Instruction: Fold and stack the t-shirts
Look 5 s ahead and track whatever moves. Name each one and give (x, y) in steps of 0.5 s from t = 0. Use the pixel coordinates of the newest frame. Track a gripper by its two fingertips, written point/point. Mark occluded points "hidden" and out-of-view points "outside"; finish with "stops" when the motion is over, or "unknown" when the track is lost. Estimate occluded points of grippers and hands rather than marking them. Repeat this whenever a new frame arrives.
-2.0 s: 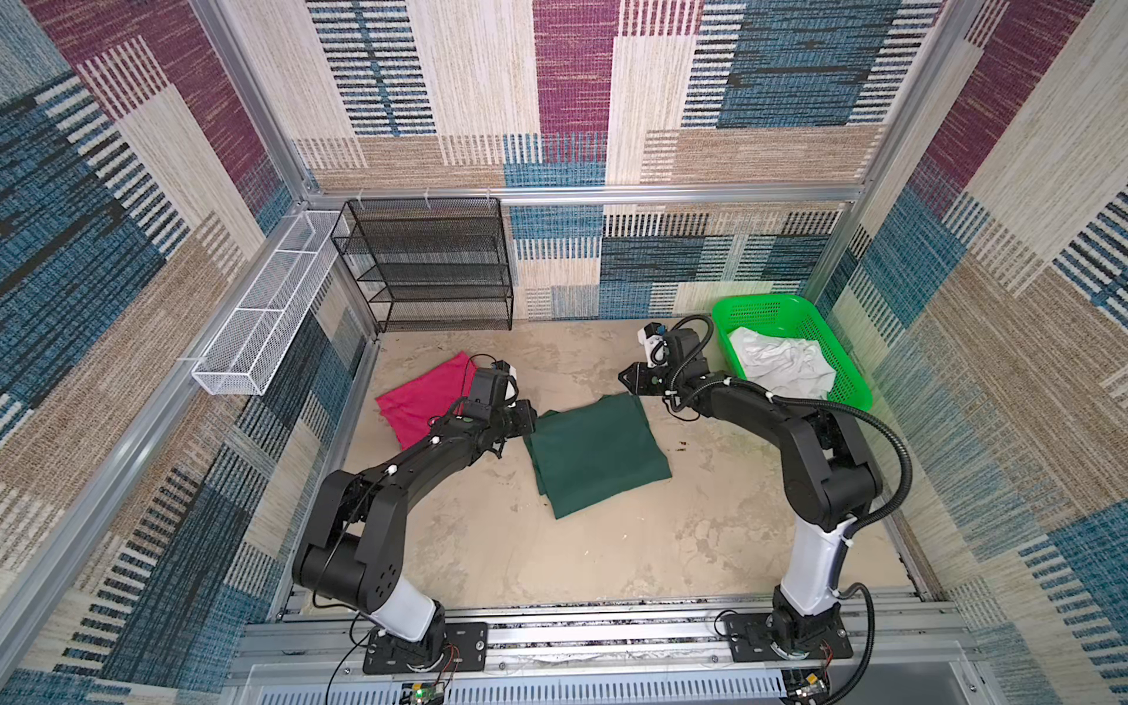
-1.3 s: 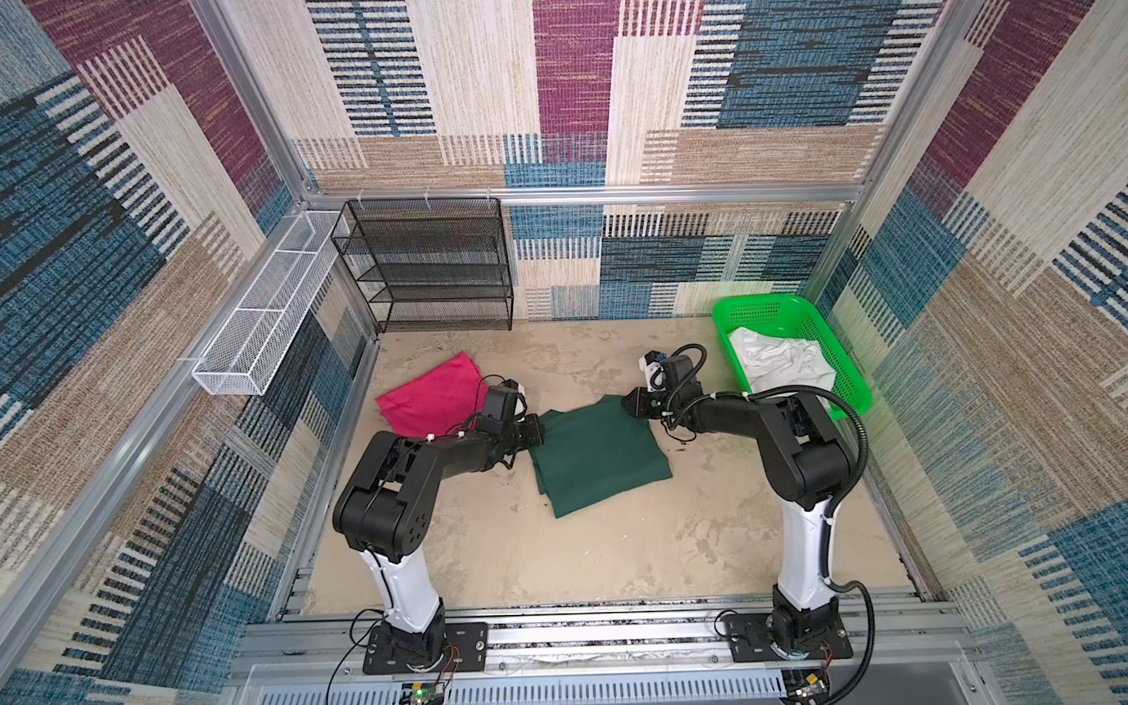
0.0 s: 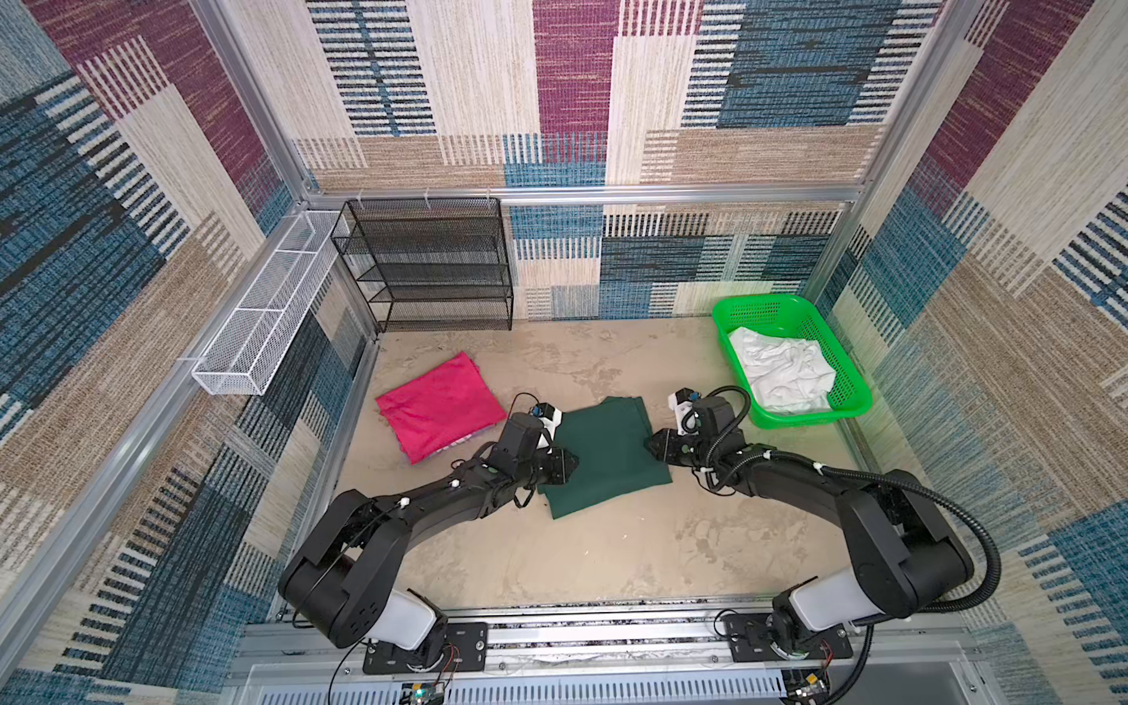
left gripper: (578, 458)/(571, 474) (572, 481)/(565, 496) (570, 483)/(563, 498) (578, 489)/(571, 501) (599, 484)/(593, 496) (601, 488)/(594, 502) (546, 444)/(543, 460) (545, 451)/(543, 463) (551, 452)/(548, 460) stops
right gripper: (643, 441)/(652, 453) (638, 462)/(645, 473) (626, 467)/(634, 479) (619, 492)/(626, 501) (615, 467)/(624, 478) (596, 414)/(604, 425) (599, 412)/(608, 421) (621, 423)/(628, 433) (634, 445)/(641, 455) stops

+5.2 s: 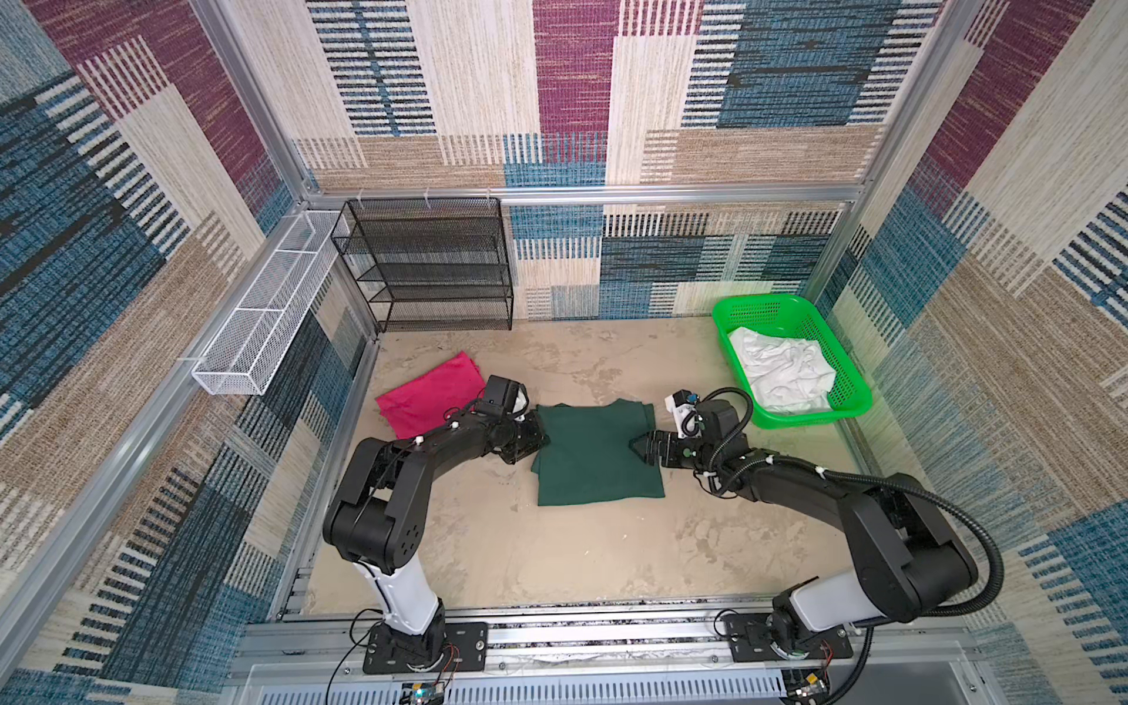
dark green folded t-shirt: (598, 453) (574, 438) (549, 418) (526, 393) (503, 382) (484, 379) (467, 376) (457, 383) (449, 397) (443, 405) (442, 405)
left gripper: (548, 435)/(545, 442) (538, 404)/(535, 412) (526, 374)/(522, 381) (507, 347)/(504, 354) (487, 335)/(483, 342) (467, 331)/(464, 338) (448, 328)/(444, 335) (429, 346)/(426, 353) (410, 373)/(407, 380) (399, 387)/(396, 394) (405, 383)/(399, 393)
right gripper: (629, 441)/(641, 462) (631, 447)/(650, 471) (633, 451)/(656, 476) (633, 454)/(656, 478) (630, 457)/(653, 481) (628, 459)/(651, 481) (626, 460)/(649, 481) (623, 461)/(646, 481) (619, 463)/(642, 482) stops

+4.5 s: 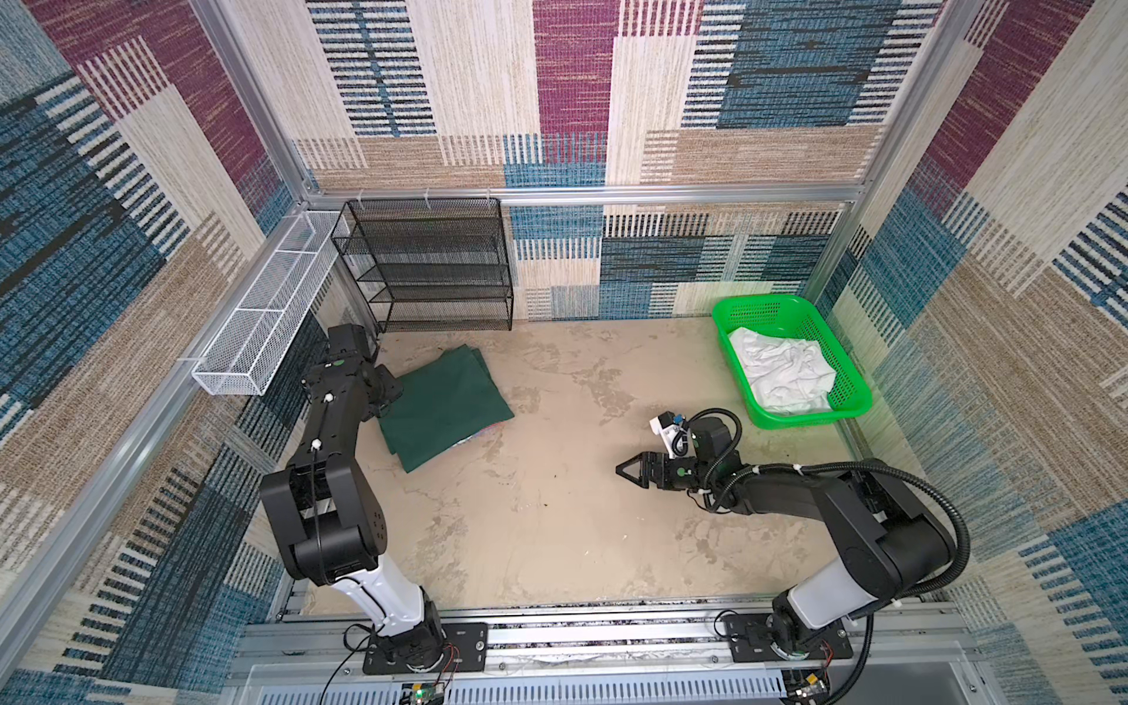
left gripper: (398, 388)/(395, 395) (405, 383)/(399, 393) (408, 382)/(401, 392) (415, 402)/(408, 414) (430, 439)/(418, 456) (442, 382)/(434, 396) (460, 355)/(453, 367) (472, 344)/(464, 357) (470, 382)/(456, 395) (463, 444)/(443, 456) (459, 466)/(419, 478)
right gripper: (615, 467)/(638, 485) (614, 469)/(636, 487) (612, 470)/(634, 487) (610, 470)/(633, 486) (610, 474)/(634, 492) (605, 464)/(631, 481) (590, 440)/(617, 460) (587, 435)/(614, 456) (622, 433)/(640, 460) (673, 428)/(677, 462) (706, 422)/(702, 461)

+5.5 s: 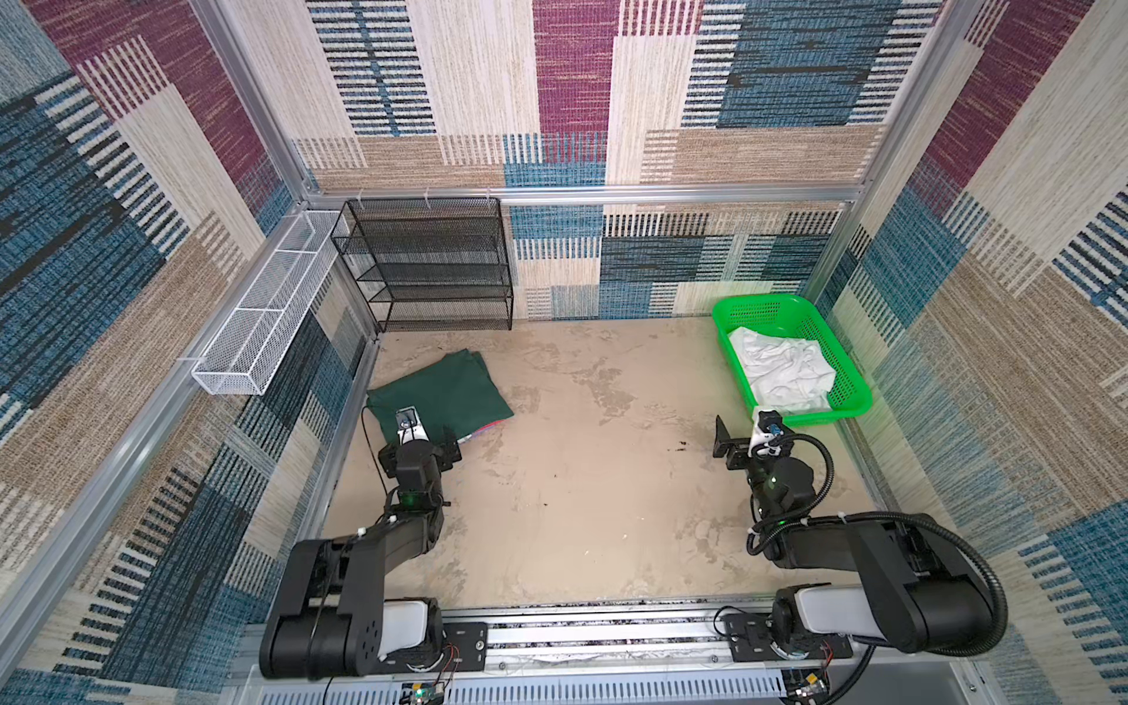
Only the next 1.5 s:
left gripper: (457, 444)/(386, 458) (459, 440)/(391, 452) (462, 436)/(395, 445) (465, 432)/(400, 439)

